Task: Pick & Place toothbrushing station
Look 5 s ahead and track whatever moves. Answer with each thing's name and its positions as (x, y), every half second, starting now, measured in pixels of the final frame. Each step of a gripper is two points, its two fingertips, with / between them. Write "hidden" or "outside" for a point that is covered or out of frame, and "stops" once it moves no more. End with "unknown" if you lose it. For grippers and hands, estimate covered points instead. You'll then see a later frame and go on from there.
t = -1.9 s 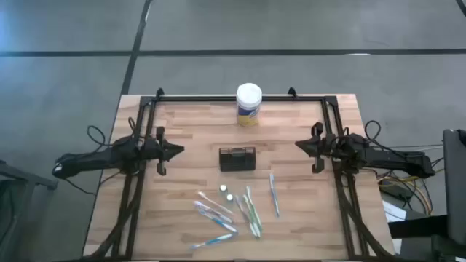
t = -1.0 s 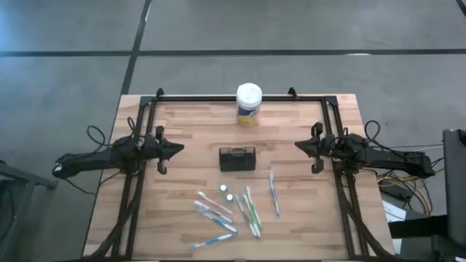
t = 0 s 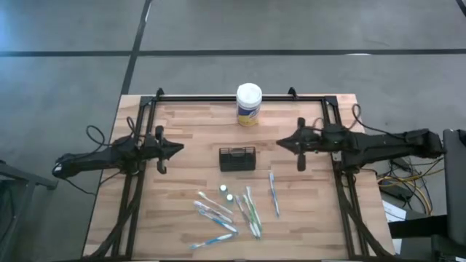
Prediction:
robot's right gripper: (275, 144)/(275, 144) (246, 170)/(247, 164) (235, 185)/(239, 175) (229, 198)/(234, 189) (228, 198)/(235, 190) (226, 201)/(232, 193) (226, 202)/(232, 194) (227, 202)/(233, 194) (227, 202)/(233, 194) (228, 199)/(231, 195) (227, 198)/(229, 194)

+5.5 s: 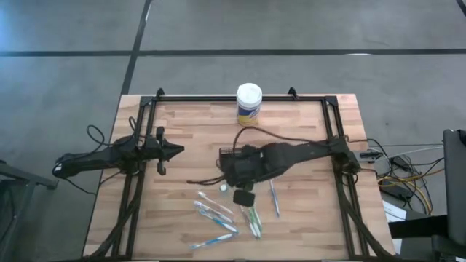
teal toothpaste tube with white cap: hidden hidden hidden (280, 147) (282, 150) (280, 152) (262, 153) (245, 154) (237, 155) (234, 157) (234, 159)
robot's right gripper: (237, 181)/(238, 176) (252, 153)/(252, 147) (278, 147)/(278, 142) (291, 152)/(291, 147) (290, 156)/(290, 152) (290, 151)/(290, 146) (279, 139)/(280, 134) (253, 143)/(252, 139) (243, 156)/(241, 152) (239, 156)/(238, 152) (239, 157)/(238, 153)

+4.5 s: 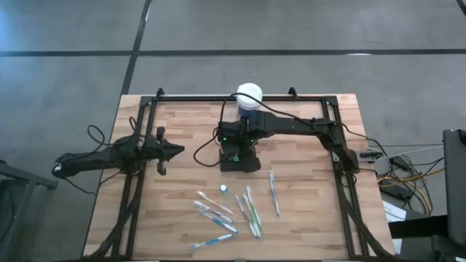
robot's right gripper: (239, 156)/(238, 152) (239, 157)/(238, 153) (241, 160)/(240, 156) (239, 161)/(238, 157) (240, 164)/(239, 160) (239, 164)/(238, 160) (238, 165)/(236, 158) (236, 162)/(234, 154) (249, 162)/(246, 154) (250, 165)/(248, 158) (248, 163)/(248, 160)

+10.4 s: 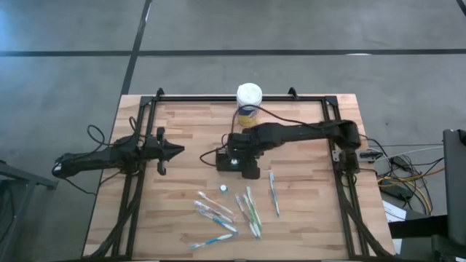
robot's left gripper: (184, 148)/(184, 149) (184, 148)/(184, 150) (184, 148)/(184, 149) (184, 148)/(184, 149) (184, 148)/(184, 149) (184, 148)/(184, 149) (184, 148)/(184, 150) (184, 148)/(184, 149) (182, 145)/(182, 146) (194, 136)/(194, 138) (213, 161)/(212, 169)
robot's right gripper: (243, 163)/(243, 155) (241, 161)/(242, 156) (246, 179)/(246, 179) (246, 179)/(246, 179) (248, 174)/(248, 174) (248, 173)/(248, 173) (247, 177)/(247, 177) (256, 176)/(256, 176) (274, 154)/(274, 154) (275, 150)/(275, 150) (275, 146)/(275, 146)

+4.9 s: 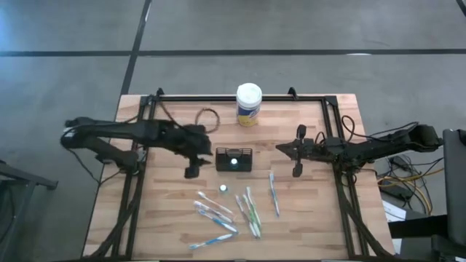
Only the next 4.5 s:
teal toothpaste tube with white cap: (224, 190) (224, 190) (224, 190) (224, 190) (224, 190) (224, 190) (222, 179) (204, 166) (181, 153) (176, 147)
robot's left gripper: (213, 153)/(212, 161) (228, 177)/(225, 187) (227, 181)/(225, 191) (228, 184)/(226, 194) (229, 185)/(227, 195) (228, 188)/(227, 193) (225, 178)/(224, 183) (190, 155)/(189, 161) (172, 149)/(172, 153) (167, 146)/(167, 150)

